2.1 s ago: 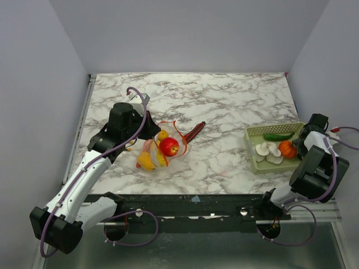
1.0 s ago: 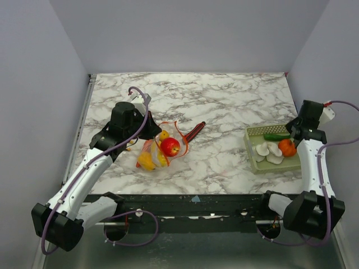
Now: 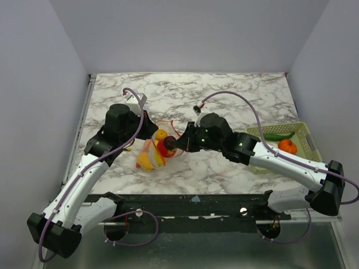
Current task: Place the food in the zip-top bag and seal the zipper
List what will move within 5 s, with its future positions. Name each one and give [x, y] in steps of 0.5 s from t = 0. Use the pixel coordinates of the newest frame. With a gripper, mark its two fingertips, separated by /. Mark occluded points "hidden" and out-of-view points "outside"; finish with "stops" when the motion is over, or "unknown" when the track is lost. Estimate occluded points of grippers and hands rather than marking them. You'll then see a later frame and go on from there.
dark purple plum: [170, 142] [160, 134] [165, 135] [165, 137] [164, 140] [165, 139] [167, 137] stops
robot's right gripper: [175, 144]/[175, 144] [161, 135]/[161, 135] [169, 136]/[169, 136] [165, 140]/[174, 140] [180, 131]/[193, 130] [271, 121]/[282, 131] [285, 141]/[297, 156] [282, 136]/[294, 151] [271, 124]/[276, 131] [267, 134]/[271, 141] [268, 133]/[270, 140]

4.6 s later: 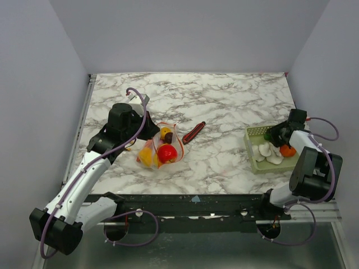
green cucumber: [278, 136] [277, 134] [278, 127] [248, 122] [189, 131] [169, 142] [163, 141] [160, 140] [160, 141] [159, 142] hidden
red apple: [167, 154] [168, 153] [168, 153] [168, 152] [167, 152] [165, 152] [165, 154] [164, 155] [163, 154] [154, 156] [150, 158]
small yellow-orange fruit: [165, 133] [166, 133] [167, 133] [167, 133] [166, 133] [164, 133] [162, 133] [162, 133] [163, 132] [167, 133] [173, 139]
robot's left gripper: [159, 128]/[159, 128] [159, 128]/[160, 128] [158, 127]/[158, 127] [158, 127]/[158, 127] [156, 127]/[156, 127] [155, 126]/[155, 126] [157, 126]/[157, 126] [158, 126]/[158, 126] [159, 126]/[159, 126] [161, 132]/[164, 133] [167, 142]/[180, 154]
robot's right gripper: [268, 133]/[271, 140] [268, 133]/[270, 140] [271, 132]/[273, 137] [261, 115]/[264, 118] [175, 157]/[179, 156] [171, 162]/[176, 162] [160, 154]/[164, 155] [157, 149]/[167, 150] [167, 136]/[176, 135] [173, 131]/[173, 131] [175, 134]/[175, 134]

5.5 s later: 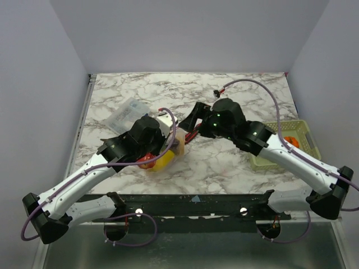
clear zip-top bag with orange zipper: [162, 150] [169, 160] [169, 159] [172, 163] [174, 166] stops
dark purple plum: [175, 144] [183, 154] [184, 154] [188, 159] [191, 163] [192, 163] [193, 161] [191, 160] stops
red apple: [147, 160] [154, 164] [153, 166] [156, 171] [159, 174] stops
yellow mango: [163, 160] [172, 169] [171, 168] [175, 172] [178, 175] stops
small yellow-orange fruit: [179, 146] [191, 160] [192, 161] [197, 166] [200, 170] [201, 171] [202, 169] [201, 167] [199, 167] stops
robot's left gripper: [165, 143]/[165, 143] [174, 152]/[174, 152] [175, 153]/[175, 153] [178, 157]/[178, 157] [179, 159]/[179, 159] [180, 155]/[182, 158] [186, 152]/[187, 155] stops
robot's right gripper: [180, 125]/[195, 129] [198, 131]/[210, 122] [196, 143]/[202, 129] [196, 152]/[198, 136] [194, 155]/[192, 146] [192, 149]/[192, 149] [193, 150]/[193, 150] [193, 142]/[194, 133] [196, 136]/[197, 130] [195, 143]/[195, 138] [194, 142]/[194, 140]

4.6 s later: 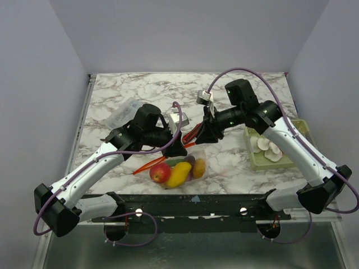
clear zip-top bag with orange zipper: [176, 165] [176, 166] [175, 167] [175, 168] [175, 168] [175, 168] [175, 167] [175, 166] [176, 165] [185, 158] [192, 154]
dark purple plum: [190, 161] [190, 162] [190, 163] [190, 163] [190, 163] [189, 163] [188, 163] [187, 162] [187, 159] [194, 154] [200, 151]
green cucumber: [175, 163] [175, 164] [174, 164] [174, 164] [174, 164] [174, 164] [174, 164] [174, 163] [175, 162] [183, 157] [190, 152]
red apple: [160, 173] [159, 173] [158, 173] [158, 173] [158, 173] [159, 173] [160, 172] [159, 171] [161, 169] [170, 161] [178, 154]
yellow mango: [178, 174] [178, 175] [177, 176] [177, 176] [177, 176] [177, 176] [178, 176] [177, 175] [178, 172] [187, 165] [193, 161]
yellow bell pepper: hidden hidden hidden hidden hidden hidden hidden [166, 182] [166, 181] [172, 175] [178, 169]
small yellow-orange fruit: [199, 168] [198, 169] [198, 171] [198, 171] [198, 171] [198, 171] [197, 171] [197, 169] [197, 166] [203, 162] [210, 159]
robot's left gripper: [187, 153]/[187, 153] [188, 154]/[188, 154] [187, 155]/[187, 155] [187, 155]/[187, 156] [187, 155]/[187, 155] [187, 155]/[187, 155] [185, 144]/[189, 156] [188, 145]/[189, 148] [184, 143]/[185, 143] [173, 145]/[174, 146] [162, 148]/[163, 149]
robot's right gripper: [195, 142]/[195, 138] [193, 141]/[193, 141] [187, 146]/[187, 146] [187, 151]/[187, 145] [193, 146]/[195, 141] [191, 147]/[191, 146] [190, 147]/[190, 147] [191, 147]/[191, 147] [193, 140]/[193, 140] [213, 127]/[213, 127] [223, 129]/[223, 129]

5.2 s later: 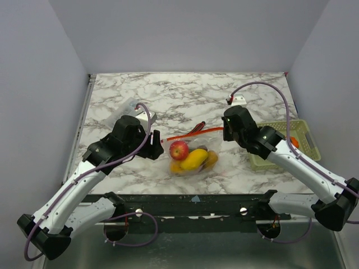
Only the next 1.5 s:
clear zip-top bag with orange zipper: [193, 152] [195, 137] [209, 146] [214, 152]
red apple: [179, 150] [187, 128] [212, 133] [221, 140]
yellow mango: [194, 159] [193, 139] [216, 147] [223, 155]
yellow bell pepper: [178, 166] [177, 147] [193, 141] [200, 145]
small yellow-orange fruit: [210, 159] [206, 155] [209, 165] [212, 171]
robot's left gripper: [152, 146]/[163, 150] [142, 137]/[161, 144] stops
robot's right gripper: [225, 129]/[225, 129] [232, 129]/[232, 129] [247, 142]/[247, 142] [239, 154]/[247, 157]

